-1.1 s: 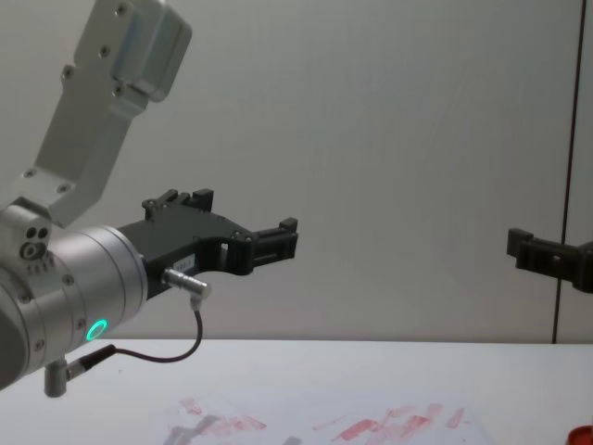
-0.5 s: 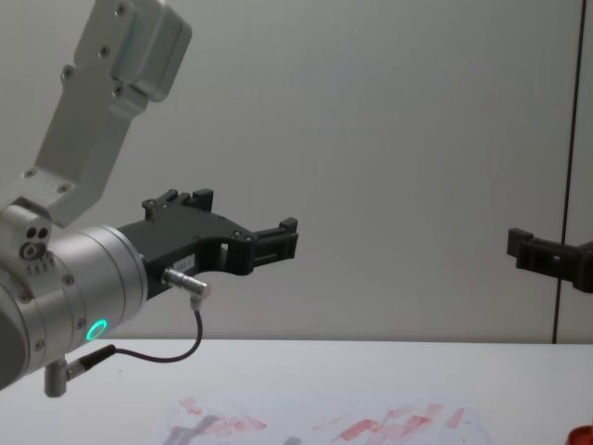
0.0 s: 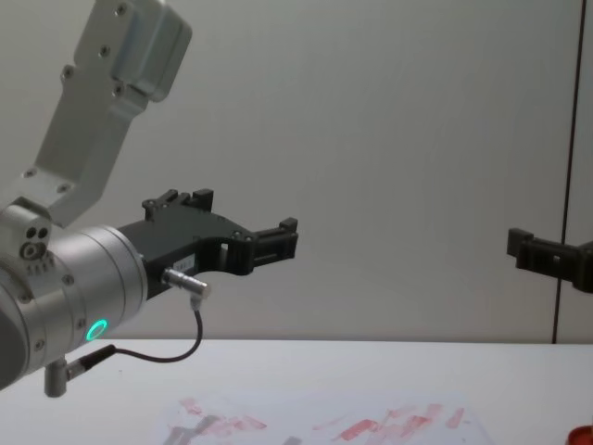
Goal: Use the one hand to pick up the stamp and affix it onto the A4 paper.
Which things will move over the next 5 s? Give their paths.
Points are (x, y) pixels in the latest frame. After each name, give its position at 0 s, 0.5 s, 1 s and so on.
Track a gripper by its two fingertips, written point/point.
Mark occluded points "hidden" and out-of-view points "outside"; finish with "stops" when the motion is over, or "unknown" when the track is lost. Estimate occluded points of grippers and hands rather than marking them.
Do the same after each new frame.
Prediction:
wooden stamp: hidden hidden hidden hidden hidden hidden hidden (579, 405) (554, 368) (528, 331) (457, 379)
right gripper: (514, 241)/(591, 232) outside outside outside outside outside outside (570, 422)/(582, 412) (539, 381)/(556, 370) (508, 339)/(530, 328) (438, 390)/(460, 378)

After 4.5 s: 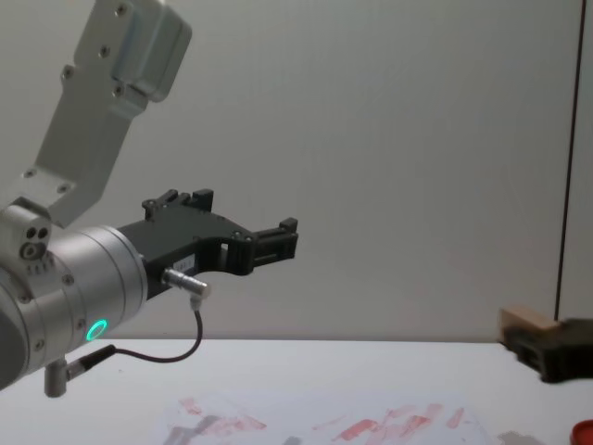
wooden stamp: (528, 331) (457, 379) (398, 416) (392, 405) (385, 394) (420, 320) (532, 317) (585, 343) hidden hidden hidden
right gripper: (508, 339)/(530, 328) (438, 390)/(460, 378) (380, 428)/(403, 415) (374, 418)/(396, 405) (367, 407)/(389, 394) (401, 332)/(423, 320) (518, 330)/(539, 318) (581, 357)/(591, 346) outside outside outside

